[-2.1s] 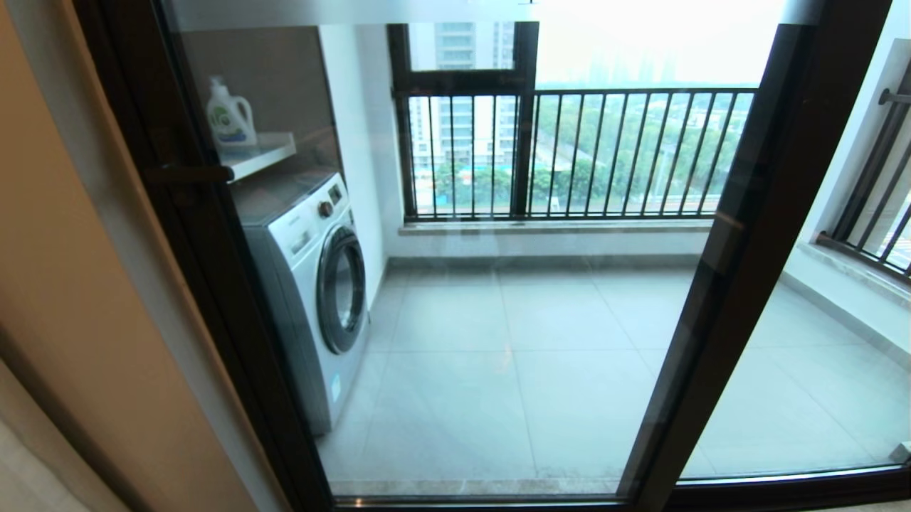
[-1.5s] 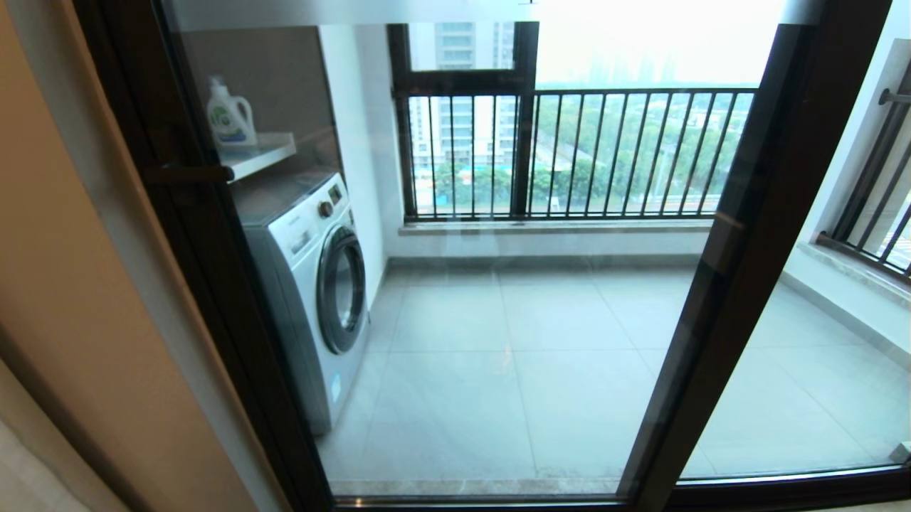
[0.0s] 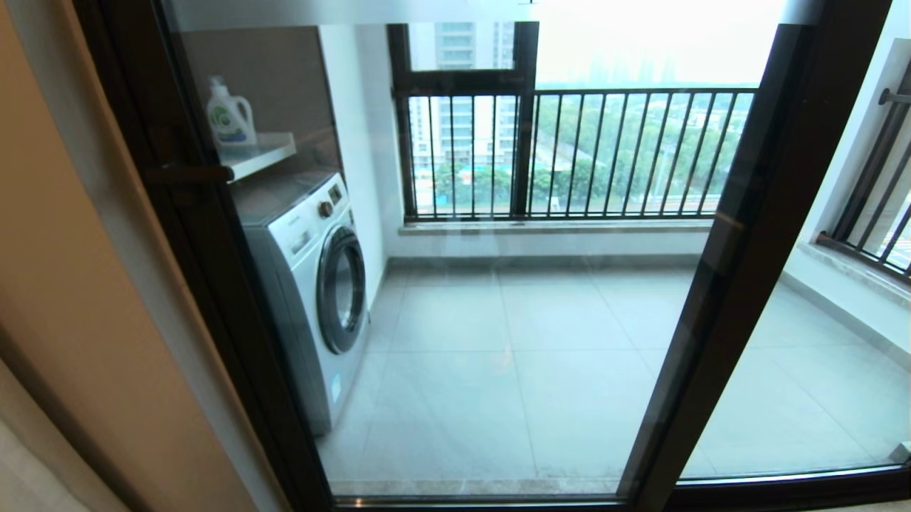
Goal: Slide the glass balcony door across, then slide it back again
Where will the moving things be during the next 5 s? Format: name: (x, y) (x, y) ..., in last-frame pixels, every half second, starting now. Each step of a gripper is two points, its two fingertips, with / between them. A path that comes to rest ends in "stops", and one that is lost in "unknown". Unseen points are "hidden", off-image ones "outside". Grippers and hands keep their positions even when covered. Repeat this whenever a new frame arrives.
robot's left gripper: outside outside (71, 245)/(74, 246) (202, 130)/(204, 130) (221, 147)/(223, 147) (220, 173)/(222, 173) (224, 200)/(225, 200) (207, 212)/(209, 212) (191, 216)/(193, 216) (200, 187)/(202, 187) (158, 157)/(161, 158)

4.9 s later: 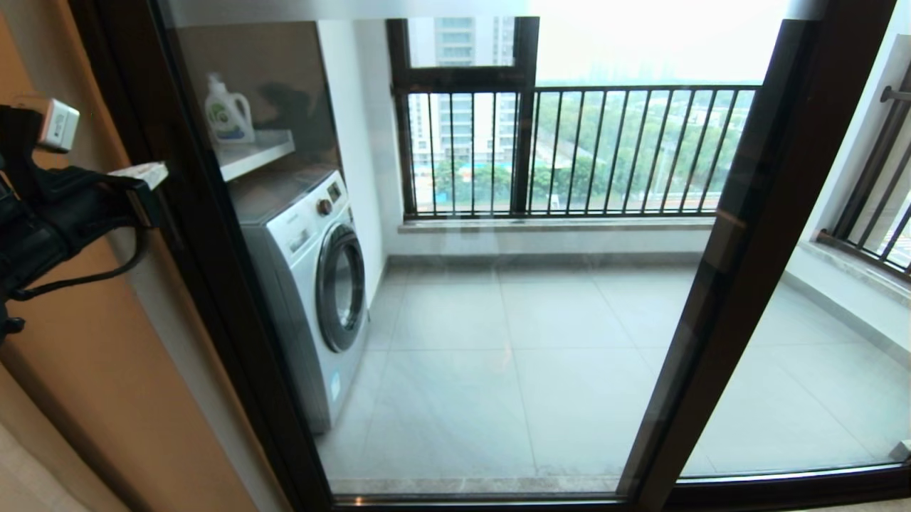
dark-framed sliding glass door: (485, 239) (485, 239) (485, 239) (485, 239) (489, 239) (493, 239) (511, 240) (554, 242) (595, 245) (628, 248) (659, 250)
robot's left gripper: (167, 158)/(169, 159) (121, 155)/(124, 155) (143, 173)/(146, 173) (166, 169)/(168, 169) (192, 166)/(194, 166) (206, 161)/(208, 162) (225, 160)/(227, 160) (253, 154)/(255, 155) (315, 158)/(316, 158) (366, 163)/(368, 164) (424, 158)/(426, 159)

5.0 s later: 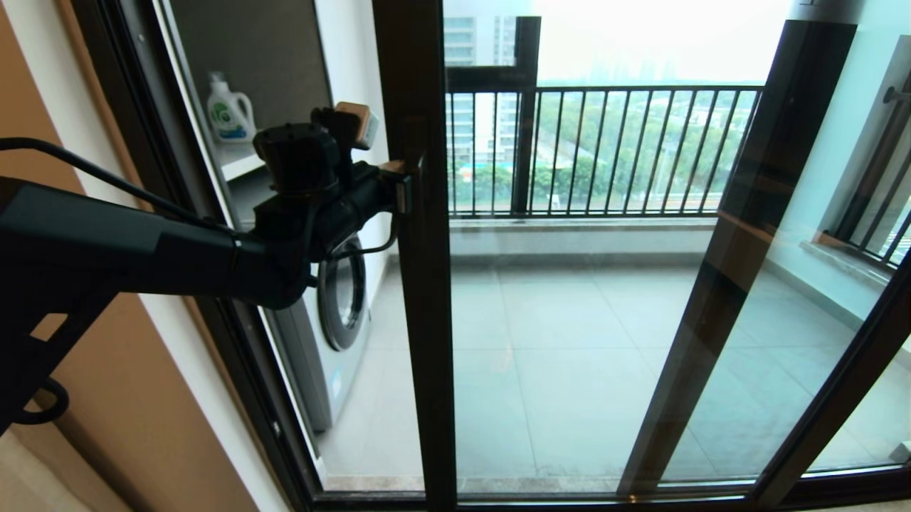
dark-framed sliding glass door: (659, 250) (683, 252) (705, 253) (713, 255) stops
robot's left gripper: (424, 158)/(426, 159) (467, 163)/(469, 164) (451, 163)/(453, 164) (358, 185)/(360, 186) (105, 208)/(109, 208) outside outside outside stops
robot's right gripper: outside outside outside outside outside outside outside outside outside outside (785, 258)/(787, 258)

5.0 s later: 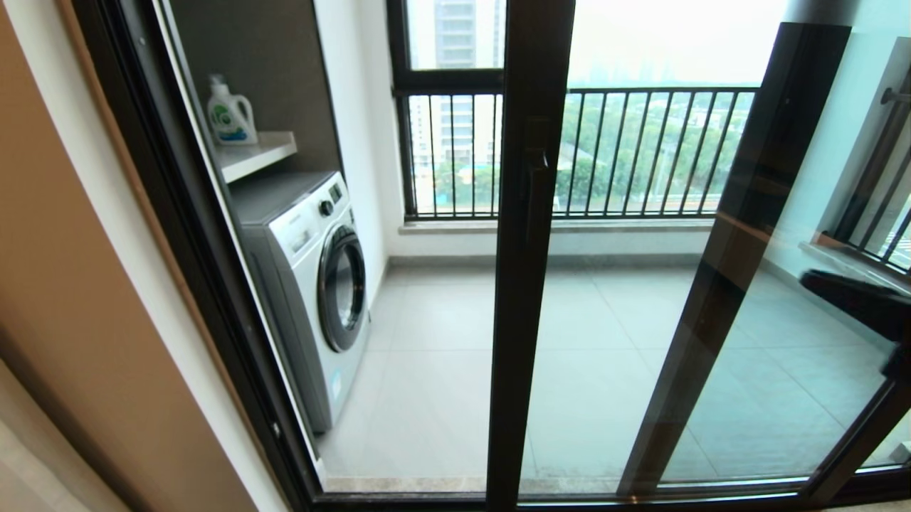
dark-framed sliding glass door: (715, 255) (715, 255) (715, 255) (715, 255) (721, 255) (734, 258) (754, 261) (770, 264) (784, 267) (791, 269) (793, 269)
robot's right gripper: (785, 258)/(787, 258) (562, 189)/(564, 188) (500, 170)/(502, 170) (498, 165)/(500, 165) (522, 163)/(524, 162) (549, 159)/(551, 159) (589, 158)/(591, 158) (615, 145)/(617, 145) (615, 143)/(617, 143) (643, 144)/(645, 144) (671, 147)/(674, 147)

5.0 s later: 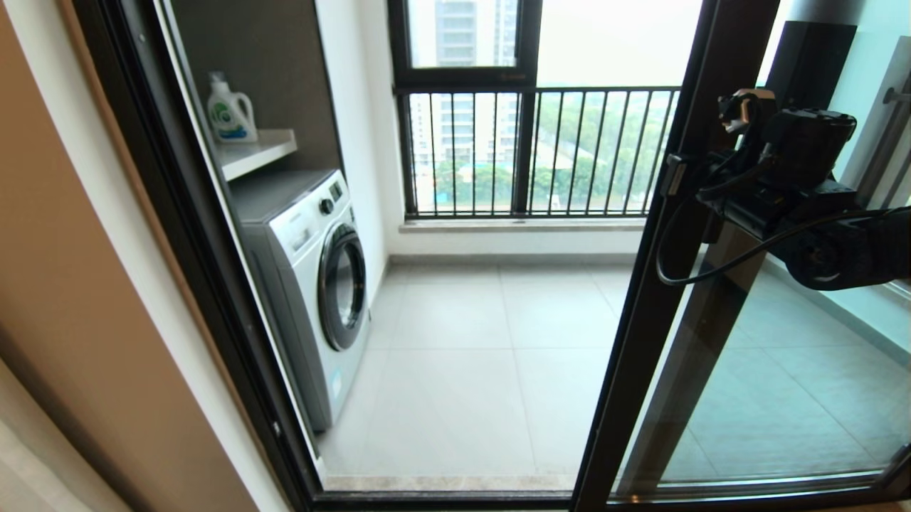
dark-framed sliding glass door: (793, 269) (797, 270) (805, 273) (812, 276) (820, 278) (827, 281) (835, 284) stops
robot's right gripper: (671, 147)/(674, 147) (700, 150)/(702, 150) (717, 150)/(720, 150) (738, 150)/(741, 150) (763, 150)/(765, 150) (788, 150)/(790, 151) (799, 153)/(801, 153) (798, 153)/(800, 153) (768, 150)/(771, 150) (762, 151)/(765, 151) (884, 159)/(886, 159)

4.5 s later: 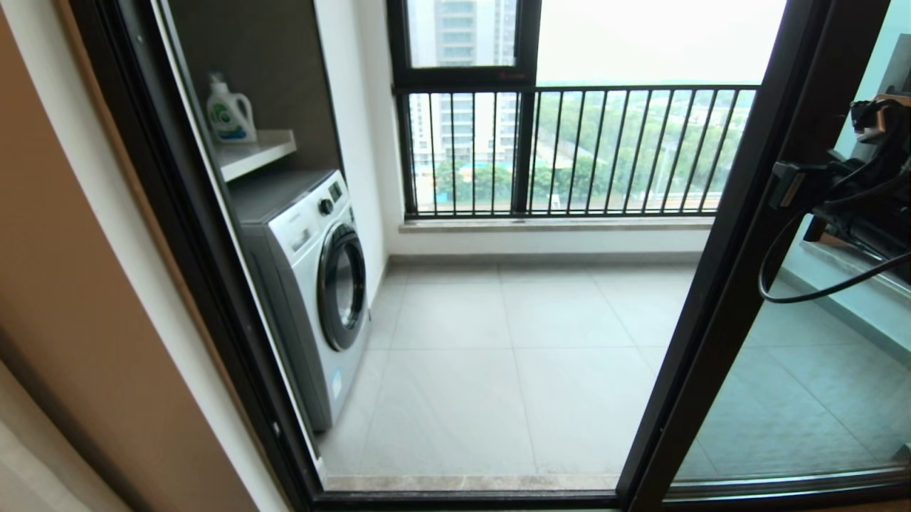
dark-framed sliding glass door: (836, 284) (836, 284) (836, 284) (836, 284) (836, 284) (836, 284) (834, 284) (833, 283) (829, 281) (825, 280) (817, 277)
robot's right gripper: (765, 152)/(768, 152) (891, 160)/(894, 160) (902, 168)/(905, 169) (883, 176)/(886, 176) (843, 166)/(845, 166) (816, 162)/(819, 162) (799, 159)/(802, 159) (790, 156)/(792, 156) (782, 155)/(784, 155) (770, 156)/(772, 156) (752, 158)/(754, 158)

